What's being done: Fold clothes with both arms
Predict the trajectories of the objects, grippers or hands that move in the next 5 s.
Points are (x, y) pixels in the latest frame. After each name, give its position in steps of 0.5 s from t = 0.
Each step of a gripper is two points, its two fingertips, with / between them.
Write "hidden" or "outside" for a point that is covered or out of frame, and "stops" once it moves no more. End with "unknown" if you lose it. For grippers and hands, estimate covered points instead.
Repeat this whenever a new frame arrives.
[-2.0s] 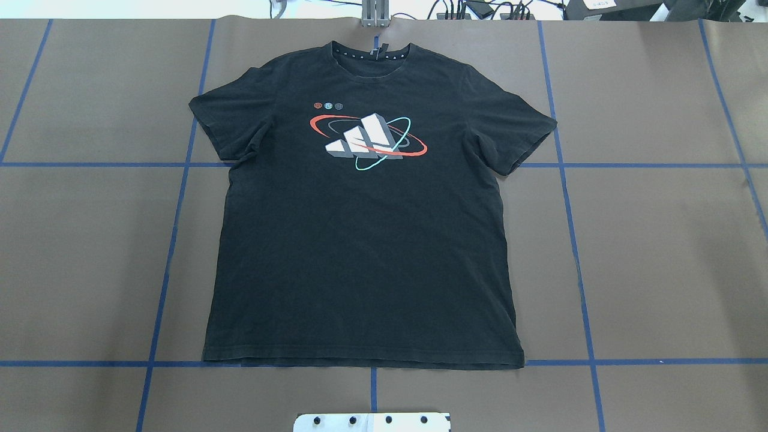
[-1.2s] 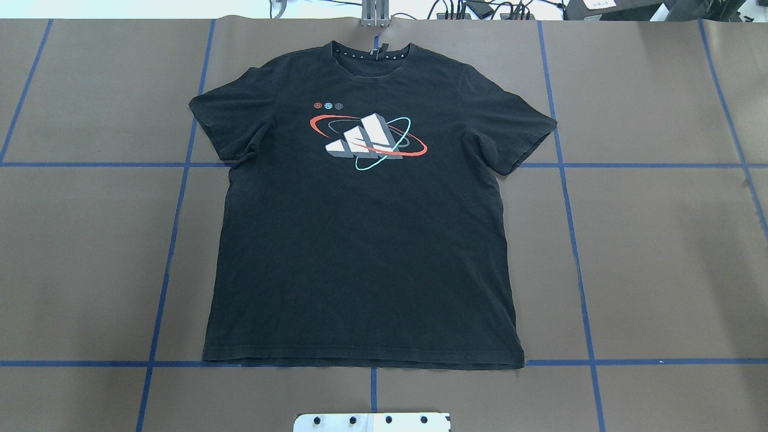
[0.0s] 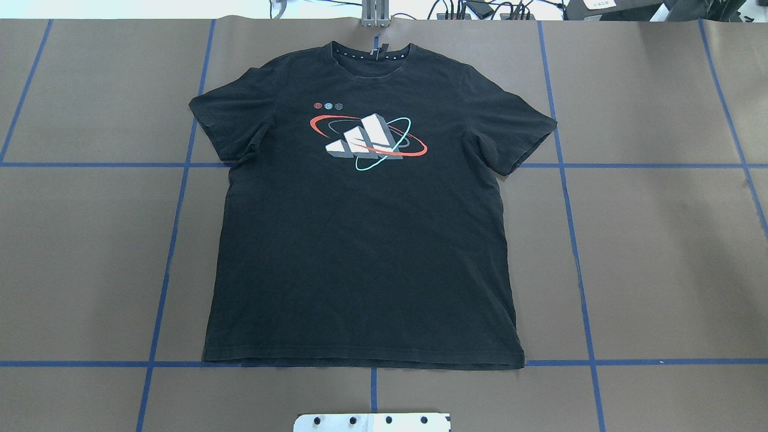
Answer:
robot's left gripper: outside (43, 29)/(76, 59) (60, 40)/(90, 69) stops
robot's right gripper: outside (647, 98)/(688, 94) (557, 99)/(594, 101) (534, 110)/(567, 112) (533, 116)/(564, 117) (539, 117)/(556, 118) (540, 117)/(552, 117) (532, 107)/(533, 107) (472, 90)/(472, 90) (429, 101)/(429, 101) (414, 109)/(427, 113)

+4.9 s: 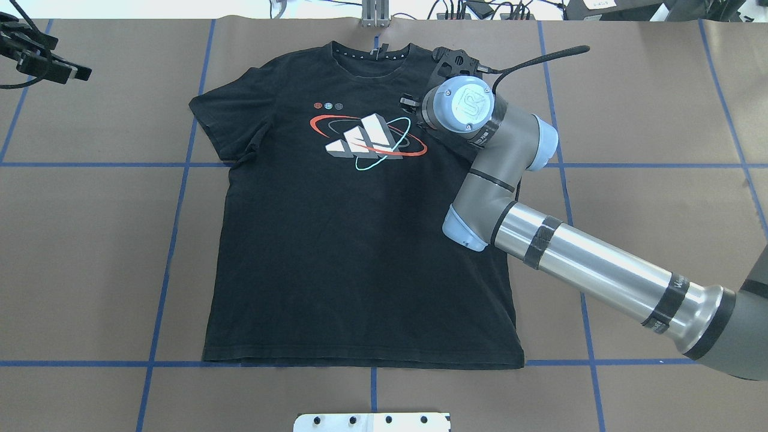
robot's left gripper: (59, 45)/(89, 74) (80, 52)/(116, 75) (138, 77)/(173, 87) (170, 93)/(204, 95) (179, 98)/(209, 98) (194, 104)/(212, 105) (204, 104)/(205, 104) (206, 93)/(207, 93) (220, 79)/(221, 79) (272, 107)/(273, 107) (296, 113)/(296, 112)
robot's right gripper: (418, 110)/(426, 113) (419, 90)/(458, 99) (498, 87)/(540, 92) (533, 91)/(576, 95) stops

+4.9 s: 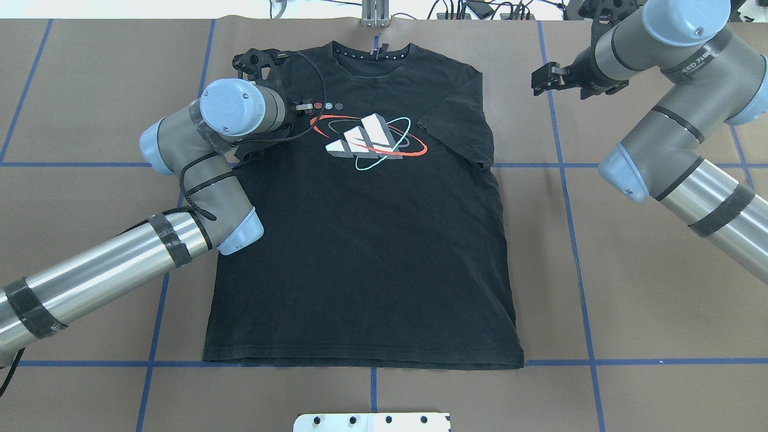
robot's left gripper: (295, 113)/(296, 113) (291, 110)/(298, 109) (250, 104)/(288, 109) (218, 145)/(259, 152) (196, 239)/(236, 244) (180, 321)/(218, 323) (191, 355)/(225, 352) (199, 356)/(224, 354) (209, 356)/(227, 354) (218, 354)/(219, 354) (220, 354)/(221, 354)
robot's right gripper: (536, 91)/(579, 95) (536, 92)/(578, 95) (523, 102)/(566, 107) (504, 181)/(549, 189) (500, 284)/(546, 291) (505, 328)/(552, 335) (505, 331)/(554, 338) (506, 330)/(554, 338) (506, 330)/(554, 337) (507, 330)/(556, 337) (509, 335)/(557, 342)

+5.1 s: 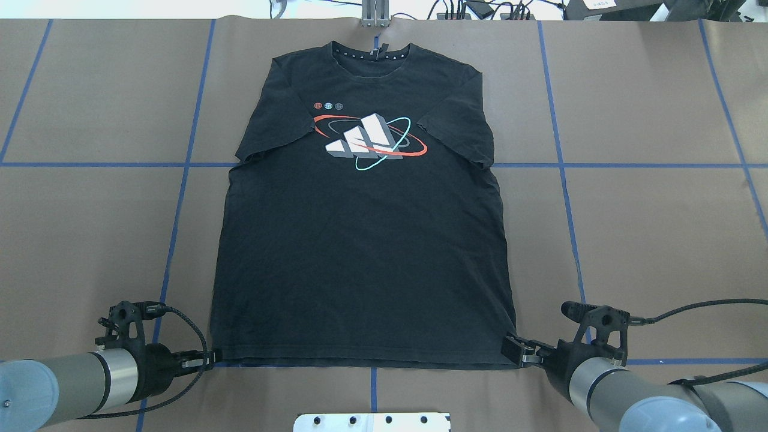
black printed T-shirt: (365, 216) (365, 216) (365, 216) (365, 216) (365, 216) (365, 217) (365, 233) (360, 279) (359, 288) (360, 254) (360, 231)
robot's left gripper: (221, 354)/(222, 354) (222, 355)/(223, 355) (222, 355)/(223, 355) (223, 355)/(224, 355) (223, 355)/(224, 355) (224, 355)/(225, 355) (220, 377)/(221, 377) outside (197, 406)/(198, 406) (213, 297)/(214, 297) (204, 225)/(205, 225)
robot's right gripper: (509, 338)/(556, 344) (507, 357)/(549, 363) (508, 367)/(536, 370) (513, 366)/(528, 368) (517, 365)/(523, 366) (519, 363)/(520, 363) (522, 372)/(523, 372) outside (527, 419)/(528, 419) (494, 295)/(494, 295) (514, 216)/(514, 217)

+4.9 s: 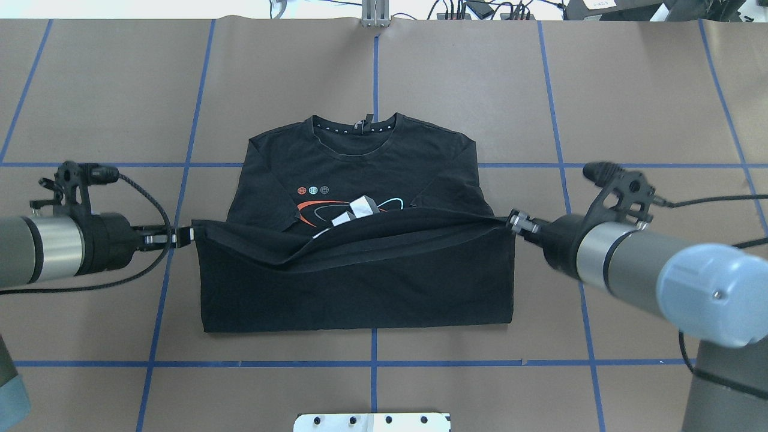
black printed T-shirt: (360, 233) (362, 216) (361, 208) (360, 203) (358, 200) stops
robot's left gripper: (204, 232)/(205, 232) (217, 176)/(218, 175) (226, 131)/(227, 131) (228, 124)/(230, 124) (225, 124)/(226, 124) (218, 115)/(238, 120) (198, 121)/(236, 137) (169, 166)/(203, 181) (187, 225)/(218, 237) (204, 246)/(233, 257) (206, 250)/(233, 260)
robot's right gripper: (510, 225)/(510, 225) (519, 171)/(519, 171) (508, 134)/(508, 135) (503, 117)/(504, 117) (507, 120)/(507, 121) (495, 114)/(516, 122) (484, 107)/(529, 121) (485, 117)/(530, 130) stops

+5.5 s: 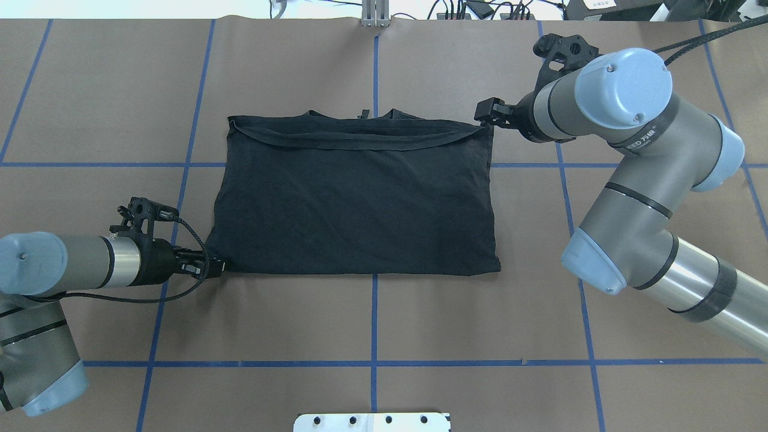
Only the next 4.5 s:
black printed T-shirt: (355, 197) (355, 196) (354, 195) (350, 180) (342, 153) (333, 138) stops
robot's left gripper: (210, 256)/(232, 264) (214, 260)/(231, 266) (221, 260)/(223, 260) (203, 196)/(204, 196) (208, 100)/(210, 101) (207, 68)/(214, 72) (172, 69)/(201, 85) (156, 77)/(189, 95) stops
robot's right gripper: (484, 121)/(530, 134) (484, 121)/(530, 134) (484, 122)/(530, 135) (482, 125)/(528, 137) (479, 128)/(525, 140) (474, 133)/(520, 144) (445, 123)/(488, 135) (404, 99)/(443, 113) (400, 111)/(437, 123) (400, 125)/(435, 135)

